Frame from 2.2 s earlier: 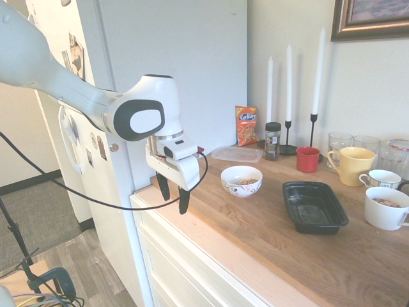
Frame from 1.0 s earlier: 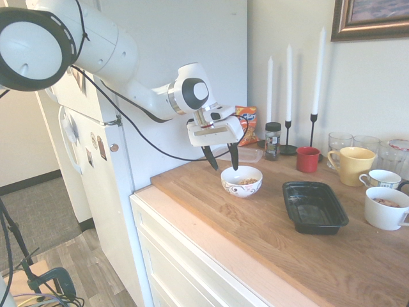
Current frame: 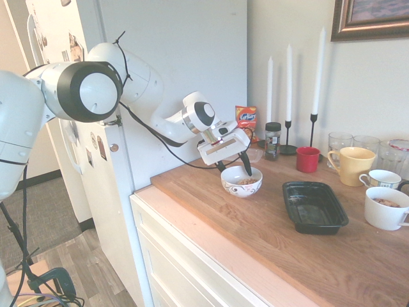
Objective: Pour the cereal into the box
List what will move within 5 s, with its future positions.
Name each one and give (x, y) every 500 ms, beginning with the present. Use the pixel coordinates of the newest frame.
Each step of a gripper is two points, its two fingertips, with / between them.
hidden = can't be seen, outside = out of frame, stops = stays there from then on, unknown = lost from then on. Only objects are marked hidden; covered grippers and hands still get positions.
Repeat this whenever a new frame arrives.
white patterned bowl: (242, 181) (243, 181) (249, 181) (256, 175) (262, 150) (281, 144) (287, 143) (289, 148) (289, 156) (288, 164) (289, 167)
cereal pieces: (247, 184) (247, 184) (253, 183) (260, 177) (265, 152) (284, 148) (288, 149) (289, 154) (289, 163) (289, 172) (292, 180)
gripper: (251, 172)/(234, 178) (249, 175)/(237, 179) (246, 179)/(240, 181) (247, 179)/(245, 179) (251, 150)/(249, 150) (272, 138)/(269, 138) (273, 135)/(271, 134) (281, 140)/(278, 139) (285, 152)/(283, 150) (281, 155)/(279, 153) (284, 151)/(282, 149)

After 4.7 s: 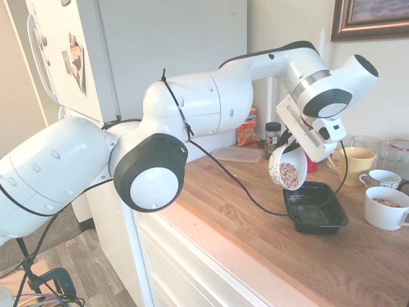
white patterned bowl: (288, 167) (290, 166) (293, 164) (298, 162) (300, 162) (300, 162) (300, 163) (300, 162) (301, 159) (297, 153) (283, 151)
cereal pieces: (289, 175) (293, 183) (299, 191) (304, 200) (306, 203) (307, 205) stops
gripper: (280, 152)/(278, 150) (285, 150)/(284, 147) (287, 147)/(286, 144) (291, 145)/(290, 142) (296, 143)/(295, 140) (296, 144)/(295, 141) (296, 146)/(295, 143) (295, 145)/(294, 142) (292, 144)/(290, 141) (285, 145)/(282, 144) (271, 146)/(269, 145)

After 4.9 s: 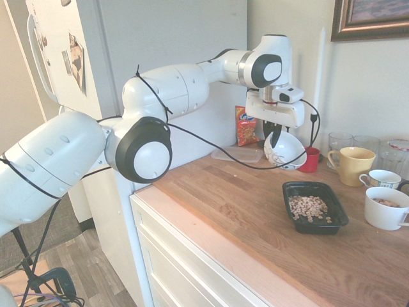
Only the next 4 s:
white patterned bowl: (285, 150) (273, 152) (261, 155) (253, 163) (251, 167) (252, 168) (253, 168) (252, 169) (250, 171)
gripper: (273, 145)/(270, 144) (260, 147)/(258, 147) (249, 151)/(247, 150) (242, 159)/(240, 159) (241, 164)/(239, 164) (242, 165)/(240, 164) (244, 166)/(242, 166) (244, 167)/(242, 168) (246, 168)/(237, 169)

